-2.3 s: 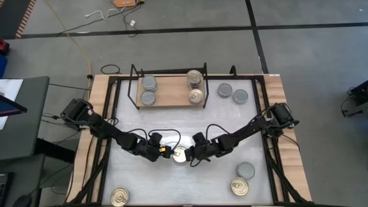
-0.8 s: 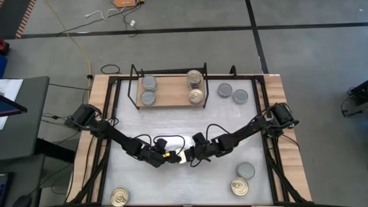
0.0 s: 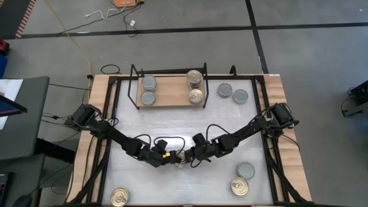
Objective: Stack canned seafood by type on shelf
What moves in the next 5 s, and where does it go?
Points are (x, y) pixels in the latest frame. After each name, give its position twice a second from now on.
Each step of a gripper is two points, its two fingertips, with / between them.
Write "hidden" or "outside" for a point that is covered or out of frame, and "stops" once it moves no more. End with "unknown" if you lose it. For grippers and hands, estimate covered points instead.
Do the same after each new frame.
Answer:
gold pull-tab can: (181, 158) (181, 156) (183, 154) (184, 154) (185, 155) (186, 157) (187, 157) (187, 158) (185, 160) (187, 161) (188, 162)
robot's left gripper: (175, 160)/(182, 159) (176, 154)/(183, 152) (179, 153)/(185, 152) (179, 154)/(186, 153) (178, 153)/(184, 153) (182, 151)/(183, 152) (181, 152)/(182, 152) (180, 152)/(183, 153) (179, 156)/(182, 156) stops
robot's right gripper: (187, 153)/(187, 153) (187, 151)/(188, 151) (189, 148)/(190, 148) (189, 148)/(190, 148) (189, 148)/(190, 147) (190, 147)/(191, 146) (193, 153)/(196, 152) (192, 158)/(198, 156) (191, 157)/(193, 156) stops

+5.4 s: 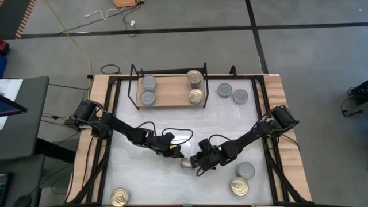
gold pull-tab can: (189, 163) (189, 164) (190, 164) (190, 165) (191, 164) hidden (185, 124) (191, 93) (195, 92) stops
robot's left gripper: (178, 156)/(184, 157) (179, 160)/(185, 160) (180, 157)/(185, 158) (180, 154)/(186, 155) (180, 155)/(185, 156) (170, 153)/(174, 154) (157, 156)/(161, 157) (157, 153)/(162, 154) stops
robot's right gripper: (193, 157)/(194, 156) (196, 155)/(196, 155) (199, 155)/(200, 153) (196, 170)/(195, 158) (193, 171)/(191, 158) (194, 167)/(193, 158) (185, 130)/(187, 121) (190, 95)/(193, 88) (194, 96)/(195, 89) (194, 97)/(195, 90) (192, 102)/(195, 91)

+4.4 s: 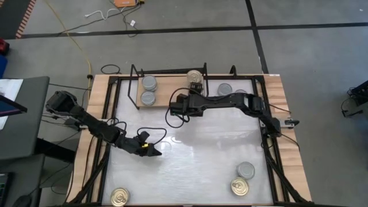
silver can: (240, 97) (240, 97) (240, 97) (240, 97) (240, 97) (240, 97) (240, 97) (232, 114) (224, 132) (211, 149) (186, 159)
robot's left gripper: (157, 154)/(162, 154) (157, 154)/(162, 154) (157, 154)/(162, 154) (158, 152)/(162, 154) (160, 152)/(163, 157) (162, 143)/(167, 149) (162, 140)/(168, 145) (162, 140)/(167, 144) (159, 146)/(165, 151) (155, 153)/(159, 160) (153, 157)/(157, 164)
robot's right gripper: (194, 96)/(195, 90) (192, 101)/(195, 90) (192, 107)/(195, 97) (196, 124)/(203, 115) (221, 143)/(228, 136) (234, 111)/(242, 108) (237, 101)/(241, 100) (240, 98)/(240, 98) (236, 118)/(236, 118) (213, 151)/(213, 151) (187, 155)/(187, 155)

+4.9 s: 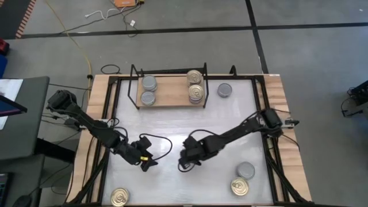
robot's left gripper: (153, 157)/(158, 163) (153, 157)/(158, 163) (157, 153)/(163, 158) (169, 156)/(176, 160) (175, 153)/(182, 155) (175, 153)/(182, 155) (175, 151)/(183, 152) (175, 152)/(182, 154) (175, 153)/(182, 156) (174, 155)/(181, 158) (175, 158)/(182, 159)
robot's right gripper: (189, 156)/(189, 156) (185, 148)/(185, 148) (210, 149)/(210, 149) (209, 148)/(210, 147) (196, 152)/(199, 150) (193, 153)/(195, 151) (193, 150)/(195, 149) (190, 149)/(194, 145) (189, 150)/(194, 144) (189, 153)/(195, 148) (191, 153)/(194, 151)

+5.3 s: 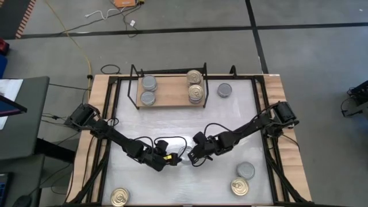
silver can: (186, 155) (188, 157) (189, 159) (189, 159) (190, 159) (197, 151) (206, 137) (208, 134) (208, 135) hidden hidden
robot's left gripper: (175, 159)/(182, 160) (179, 164)/(185, 163) (180, 164)/(186, 163) (180, 163)/(187, 162) (182, 163)/(188, 162) (187, 164)/(194, 163) (183, 152)/(190, 155) (184, 149)/(191, 152) (184, 149)/(191, 152) (189, 146)/(196, 149) (198, 134)/(206, 140)
robot's right gripper: (193, 152)/(194, 151) (194, 153)/(194, 153) (194, 154)/(194, 154) (195, 154)/(195, 154) (195, 154)/(195, 154) (198, 155)/(199, 155) (209, 154)/(210, 153) (217, 145)/(218, 144) (213, 142)/(214, 135) (218, 141)/(221, 130) (224, 144)/(228, 134)

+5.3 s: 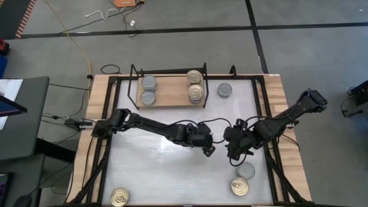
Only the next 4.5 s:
silver can: hidden hidden hidden (194, 139) (186, 138) (171, 138) (168, 139) (168, 138) stops
robot's left gripper: (203, 134)/(210, 142) (200, 131)/(207, 139) (200, 135)/(205, 141) (201, 136)/(204, 140) (186, 141)/(188, 143) (170, 139)/(172, 141) (167, 140)/(168, 142) (168, 139)/(169, 141) (168, 140)/(169, 140) (167, 137)/(169, 137)
robot's right gripper: (225, 146)/(229, 135) (226, 145)/(229, 135) (226, 145)/(229, 135) (225, 146)/(229, 135) (221, 147)/(225, 137) (219, 142)/(223, 132) (215, 136)/(221, 127) stops

